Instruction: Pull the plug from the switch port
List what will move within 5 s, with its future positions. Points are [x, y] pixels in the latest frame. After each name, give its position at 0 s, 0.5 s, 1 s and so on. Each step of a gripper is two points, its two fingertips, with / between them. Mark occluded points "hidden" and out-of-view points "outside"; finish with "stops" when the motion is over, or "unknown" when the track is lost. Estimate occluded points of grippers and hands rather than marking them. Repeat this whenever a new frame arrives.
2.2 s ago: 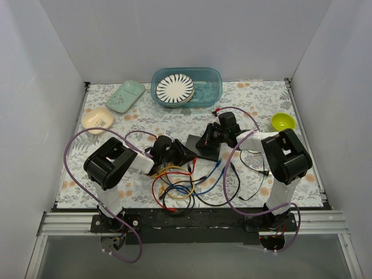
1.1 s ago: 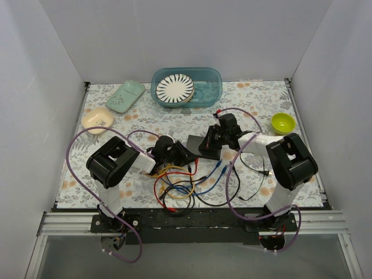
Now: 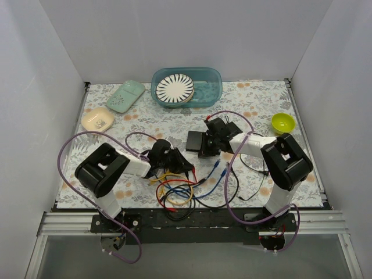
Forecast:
red network cable: [176, 189] [168, 189] [167, 188] [167, 188] [160, 191] [133, 196] [106, 192] [96, 191] stops
yellow network cable: [173, 188] [169, 188] [168, 186] [167, 185] [163, 188] [144, 192] [112, 190] [98, 189] [96, 190] stops
blue network cable: [189, 178] [185, 178] [185, 178] [185, 178] [179, 177] [156, 172] [120, 168] [100, 170] [98, 172] [95, 173] [95, 173]
blue network cable: [193, 185] [189, 185] [188, 184] [188, 184] [185, 185] [168, 184] [132, 179] [109, 175] [105, 176] [102, 177] [102, 177]
black network cable: [196, 196] [195, 197] [195, 197] [195, 197] [192, 197] [171, 196] [136, 186] [120, 179] stops
robot's left gripper: [192, 168]/[193, 167] [166, 165]/[174, 159] [154, 148]/[167, 137] [217, 162]/[230, 161] [214, 187]/[222, 188] [163, 188]/[171, 183] [129, 183]/[132, 177] [126, 158]/[134, 147] [183, 157]/[196, 150] [177, 159]/[190, 153] [176, 166]/[189, 160]
robot's right gripper: [199, 155]/[199, 155] [205, 148]/[208, 148] [222, 140]/[223, 140] [241, 132]/[241, 132] [245, 139]/[245, 139] [241, 143]/[241, 143] [241, 144]/[241, 144] [242, 144]/[243, 144] [235, 147]/[239, 148] [226, 125]/[244, 125] [228, 135]/[245, 133]

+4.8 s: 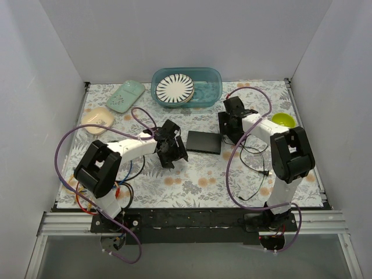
black power adapter: [234, 133] [234, 133] [228, 125] [199, 127] [177, 153] [166, 165] [172, 164] [177, 166] [178, 167] [178, 167] [160, 170]
robot's left gripper: [174, 166]/[187, 160] [175, 166]/[188, 161] [166, 156]/[178, 148] [154, 145]/[164, 135] [153, 141]/[163, 131] [151, 146]/[161, 135] [153, 152]/[163, 141] [153, 154]/[163, 143] [152, 155]/[162, 143] [195, 170]/[201, 168] [207, 175]/[209, 174]
robot's right gripper: [226, 132]/[243, 130] [230, 133]/[240, 132] [223, 125]/[236, 124] [191, 126]/[203, 123] [170, 156]/[180, 152] [161, 165]/[169, 161] [168, 167]/[177, 162] [171, 170]/[183, 163] [173, 157]/[187, 148] [216, 132]/[219, 132] [223, 137]/[225, 137]

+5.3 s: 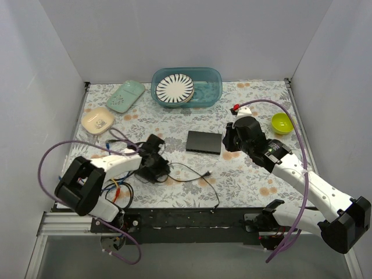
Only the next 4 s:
black network switch: [204, 142] [204, 142] [204, 142] [204, 142] [204, 143] [202, 146] [199, 152] [196, 158] [196, 159]
black power adapter: [148, 173] [115, 176] [114, 172] [124, 167] stops
red network cable: [97, 192] [85, 195] [73, 199] [72, 203] stops
yellow network cable: [93, 191] [84, 193] [72, 198] [71, 203] stops
blue network cable: [93, 171] [84, 174] [73, 180] [72, 185] stops
blue network cable: [102, 177] [87, 179] [76, 184] [75, 189] [74, 192] stops
black network cable: [120, 179] [105, 180] [92, 184] [89, 189] [87, 192] stops
robot's left gripper: [168, 174]/[169, 172] [114, 178]/[114, 176] [141, 148]/[143, 144] [180, 144]/[182, 143] [180, 142]/[181, 142] [184, 157]/[185, 156] [177, 166]/[178, 165] [172, 162]/[175, 159] [156, 143]/[172, 131]
robot's right gripper: [223, 140]/[225, 140] [222, 143]/[224, 142] [221, 146]/[222, 146] [230, 145]/[230, 145] [223, 143]/[223, 143] [218, 145]/[218, 145] [215, 163]/[215, 163] [222, 161]/[222, 161] [211, 134]/[224, 134]

